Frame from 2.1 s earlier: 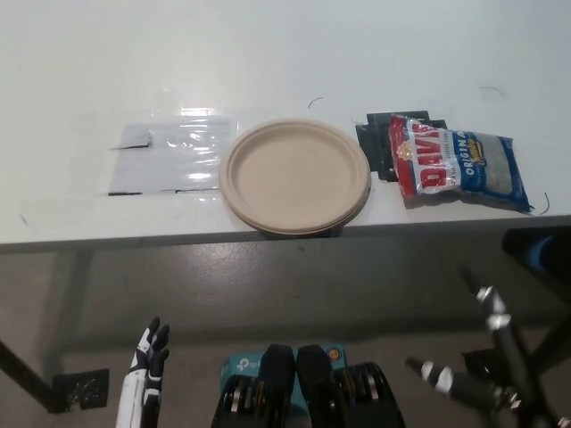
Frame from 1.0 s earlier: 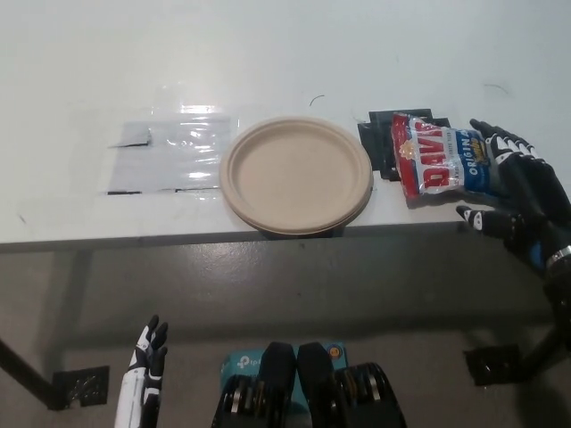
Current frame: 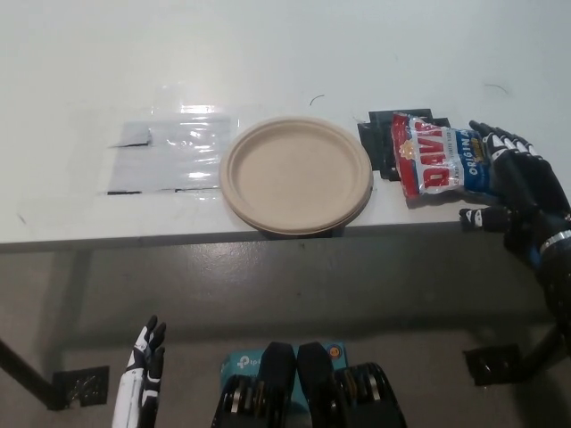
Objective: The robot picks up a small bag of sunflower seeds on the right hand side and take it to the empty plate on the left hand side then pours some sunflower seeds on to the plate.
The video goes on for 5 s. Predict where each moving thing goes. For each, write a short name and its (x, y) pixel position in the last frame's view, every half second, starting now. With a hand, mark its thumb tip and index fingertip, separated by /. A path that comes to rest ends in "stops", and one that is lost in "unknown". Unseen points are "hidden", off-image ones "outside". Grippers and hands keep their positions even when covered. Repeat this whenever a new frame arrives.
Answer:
red, white and blue sunflower seed bag: (458, 160) (458, 160) (458, 160) (459, 157) (452, 147) (436, 139) (406, 141) (375, 140) (356, 147) (345, 160) (340, 156)
left robot hand: (161, 349)/(153, 317) (161, 349)/(153, 317) (161, 349)/(153, 317) (161, 350)/(154, 319) (161, 354)/(153, 322) (160, 367)/(149, 334) (161, 379)/(145, 343) (163, 378)/(143, 340) (162, 380)/(140, 341) stops
right robot hand: (460, 212)/(471, 123) (462, 209)/(476, 131) (460, 203)/(481, 126) (458, 193)/(475, 119) (453, 176)/(471, 124) (445, 157)/(460, 121) (417, 164)/(436, 123) (383, 166)/(408, 123) (371, 170)/(385, 124) (374, 175)/(363, 126) (373, 169)/(353, 121)

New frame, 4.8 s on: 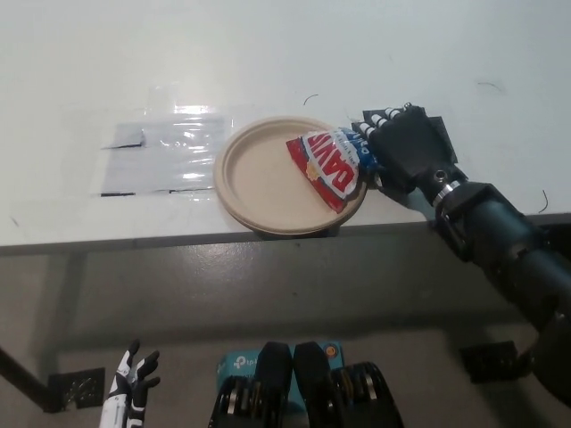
red, white and blue sunflower seed bag: (344, 161) (333, 147) (322, 135) (321, 133) (336, 144) (370, 127) (377, 123) (388, 139) (393, 147) stops
left robot hand: (159, 380)/(137, 341) (159, 382)/(137, 341) (160, 381)/(136, 340) (160, 380)/(136, 339) (159, 378)/(137, 338) (162, 381)/(137, 339) (156, 383)/(131, 342) (157, 389)/(129, 343) (158, 392)/(129, 343) (158, 394)/(128, 343) (156, 389)/(127, 337)
right robot hand: (375, 175)/(355, 126) (370, 161)/(351, 114) (362, 145)/(341, 103) (361, 141)/(339, 101) (372, 157)/(356, 110) (391, 152)/(388, 93) (394, 150)/(395, 101) (408, 162)/(409, 114) (413, 170)/(410, 116) (411, 174)/(406, 116) (391, 184)/(380, 120)

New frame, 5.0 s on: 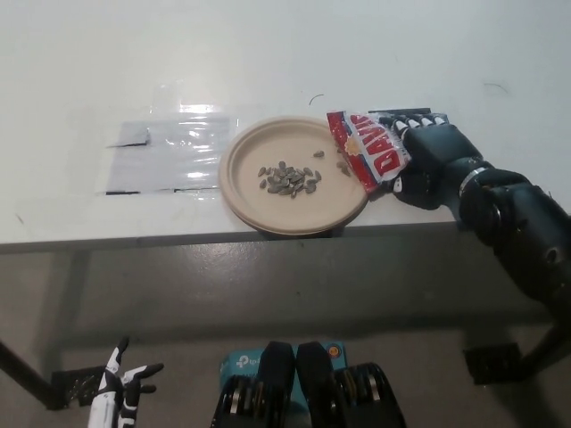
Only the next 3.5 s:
red, white and blue sunflower seed bag: (393, 152) (398, 152) (407, 155) stops
left robot hand: (156, 389)/(127, 337) (155, 389)/(125, 336) (145, 384)/(116, 333) (143, 383)/(114, 333) (130, 373)/(118, 327) (130, 356)/(129, 311) (138, 336)/(142, 293) (155, 346)/(166, 301)
right robot hand: (391, 184)/(380, 120) (391, 189)/(382, 132) (413, 182)/(400, 130) (415, 169)/(408, 112) (416, 162)/(421, 63) (439, 258)/(475, 115) (415, 323)/(464, 211) (408, 375)/(460, 285)

